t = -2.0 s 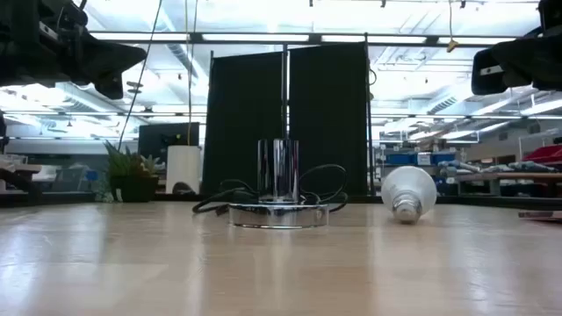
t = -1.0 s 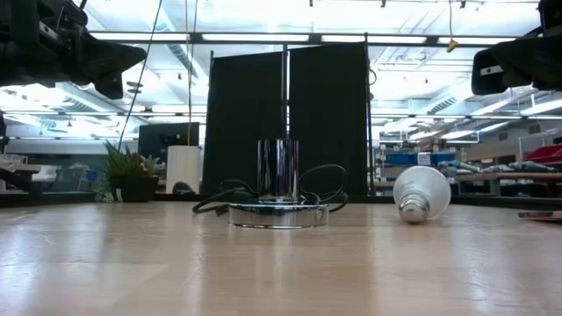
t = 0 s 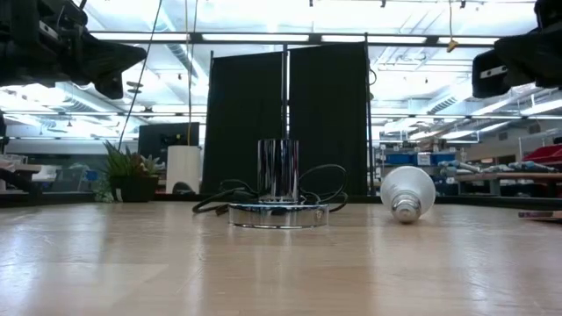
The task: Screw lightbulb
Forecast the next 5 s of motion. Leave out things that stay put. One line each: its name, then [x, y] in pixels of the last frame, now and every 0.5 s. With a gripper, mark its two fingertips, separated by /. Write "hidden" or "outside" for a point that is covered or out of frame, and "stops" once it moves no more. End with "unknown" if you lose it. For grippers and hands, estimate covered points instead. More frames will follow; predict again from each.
white light bulb: [407, 193] [413, 193] [421, 193] [415, 193] [409, 193] [411, 193] [412, 193] [412, 193] [408, 193] [393, 175] [365, 132]
robot's left gripper: [145, 56]/[145, 56] [142, 34]/[142, 34] [154, 42]/[154, 42] [208, 46]/[207, 40] [241, 31]/[241, 20] [224, 39]/[228, 27] [211, 35]/[213, 22] [205, 54]/[207, 44] [202, 61]/[203, 51] [205, 62]/[207, 51] [218, 81]/[221, 72]
robot's right gripper: [498, 42]/[493, 44] [461, 13]/[459, 15] [440, 17]/[438, 19] [431, 63]/[414, 72] [445, 87]/[402, 103] [433, 122]/[385, 132] [443, 160]/[374, 158] [437, 202]/[368, 197] [422, 216]/[367, 214] [409, 199]/[372, 202] [371, 150]/[343, 149]

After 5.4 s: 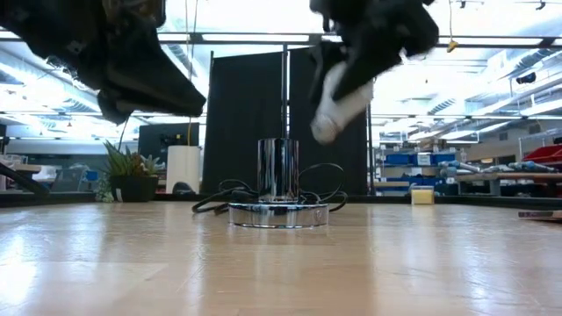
white light bulb: [342, 98] [310, 76] [297, 87] [306, 94] [320, 95] [316, 90] [313, 90] [314, 98] [316, 111] stops
chrome lamp base with black cord: [278, 190] [278, 190] [287, 190] [299, 190] [306, 190] stops
robot's left gripper: [203, 118]/[206, 110] [231, 167]/[241, 164] [253, 166]/[270, 168] [283, 178]/[300, 179] [282, 134]/[300, 133] [288, 109]/[308, 110] [277, 108]/[299, 101] [276, 148]/[297, 143] [289, 156]/[310, 152] stops
robot's right gripper: [330, 92]/[308, 98] [290, 65]/[272, 82] [276, 85]/[261, 101] [306, 104]/[290, 117] [309, 96]/[296, 110] [295, 86]/[285, 104] [292, 85]/[279, 100] [292, 95]/[279, 106] [294, 116]/[279, 126] [282, 98]/[262, 117] [301, 53]/[277, 79]

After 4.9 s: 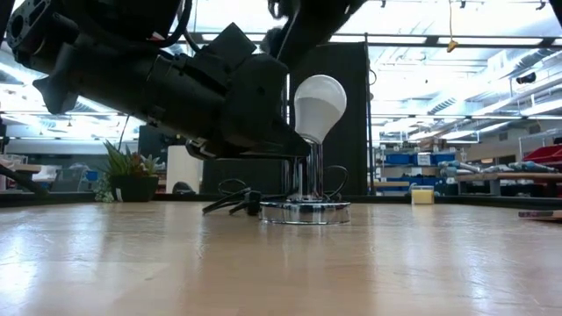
chrome lamp base with black cord: [305, 190] [307, 190] [307, 190] [306, 190] [305, 189] [310, 190] stops
robot's left gripper: [289, 155]/[310, 152] [290, 159]/[310, 156] [290, 160]/[310, 157] [290, 159]/[310, 156] [289, 160]/[309, 156] [289, 181]/[308, 184] [304, 179]/[325, 181] [307, 176]/[327, 177] [311, 177]/[327, 177] [309, 177]/[325, 176] [307, 172]/[323, 172]
robot's right gripper: [284, 60]/[263, 84] [348, 71]/[316, 89] [342, 115]/[308, 122] [329, 127]/[294, 133] [326, 132]/[302, 136] [328, 89]/[309, 101] [317, 100]/[299, 114] [319, 133]/[299, 142] [326, 138]/[302, 144] [307, 138]/[304, 145] [290, 136]/[310, 146]

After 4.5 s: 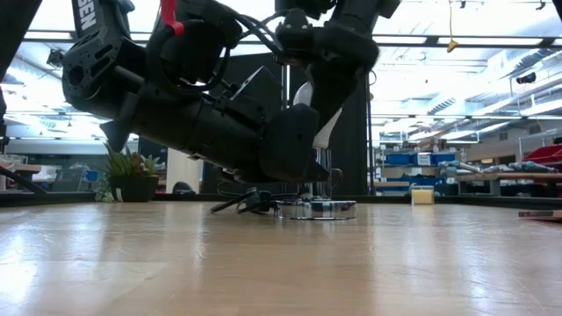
robot's right gripper: [307, 138]/[304, 145] [290, 136]/[310, 146] [285, 133]/[307, 143] [320, 133]/[324, 141] [303, 127]/[303, 134] [278, 99]/[282, 110] [337, 74]/[327, 84] [380, 97]/[341, 91] [357, 107]/[311, 100] [346, 130]/[299, 119] [335, 147]/[299, 136]

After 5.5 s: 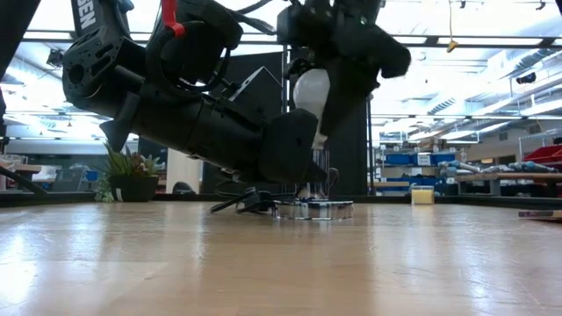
white light bulb: [317, 106] [317, 101] [320, 106] [320, 110] [293, 173] [286, 190] [285, 190] [287, 190] [288, 191] stops
chrome lamp base with black cord: [313, 190] [317, 189] [322, 189] [330, 175] [325, 186] [326, 190] stops
robot's left gripper: [307, 180]/[323, 181] [312, 174]/[328, 174] [319, 173]/[334, 173] [324, 162]/[341, 159] [317, 177]/[333, 178] [314, 157]/[344, 153] [265, 136]/[286, 135] [270, 184]/[295, 185] [273, 192]/[295, 195] [283, 181]/[305, 181] [268, 152]/[288, 157]
robot's right gripper: [323, 130]/[301, 130] [323, 125]/[305, 132] [339, 142]/[316, 147] [309, 138]/[312, 148] [327, 140]/[334, 147] [323, 97]/[327, 104] [308, 127]/[305, 130] [305, 132]/[302, 134] [305, 132]/[302, 134] [314, 133]/[309, 135] [310, 136]/[304, 137]

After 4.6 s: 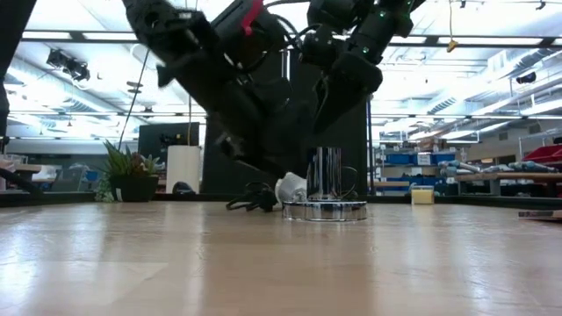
white light bulb: [293, 190] [292, 190] [292, 190] [294, 190] [292, 191] [290, 191] [292, 177] [297, 142] [302, 106] [307, 70] [310, 48]
chrome lamp base with black cord: [324, 190] [324, 190] [324, 190] [324, 190] [323, 190] [326, 190] [335, 190] [342, 190] stops
robot's left gripper: [283, 177]/[306, 177] [260, 148]/[280, 154] [234, 185]/[250, 192] [240, 186]/[258, 190] [237, 166]/[253, 167] [234, 164]/[250, 164] [236, 163]/[252, 162] [236, 155]/[253, 154] [273, 112]/[291, 106] [297, 86]/[313, 72] [303, 73]/[322, 65]
robot's right gripper: [316, 129]/[309, 131] [307, 135]/[303, 136] [287, 155]/[294, 157] [280, 170]/[298, 174] [275, 191]/[293, 192] [273, 193]/[288, 196] [278, 201]/[286, 198] [282, 156]/[286, 159] [293, 48]/[290, 71] [297, 14]/[304, 35] [291, 28]/[306, 41]

